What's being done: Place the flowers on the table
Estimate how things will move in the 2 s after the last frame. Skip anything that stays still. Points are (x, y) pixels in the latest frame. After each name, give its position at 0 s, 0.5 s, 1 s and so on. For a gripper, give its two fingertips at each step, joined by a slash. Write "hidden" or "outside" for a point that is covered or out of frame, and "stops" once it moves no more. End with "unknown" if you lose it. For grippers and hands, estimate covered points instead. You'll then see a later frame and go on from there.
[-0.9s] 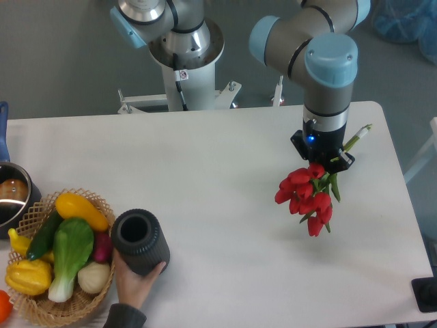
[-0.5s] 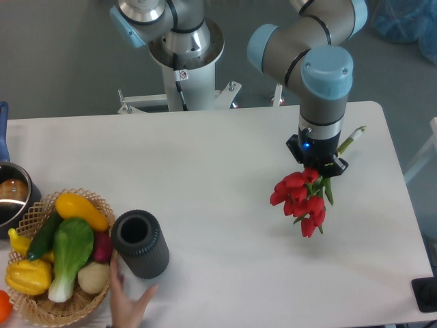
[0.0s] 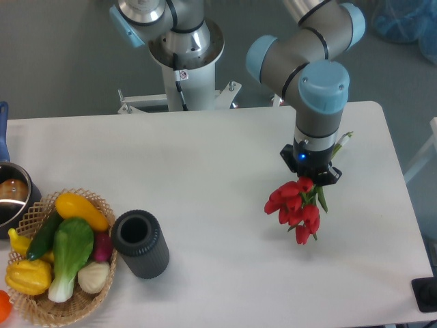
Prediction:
red tulip bouquet: (302, 198) (293, 215) (277, 230) stops
gripper: (307, 184)/(307, 184) (300, 202)/(297, 200) (299, 208)/(287, 202) (312, 211)/(278, 195) (328, 205)/(291, 189)

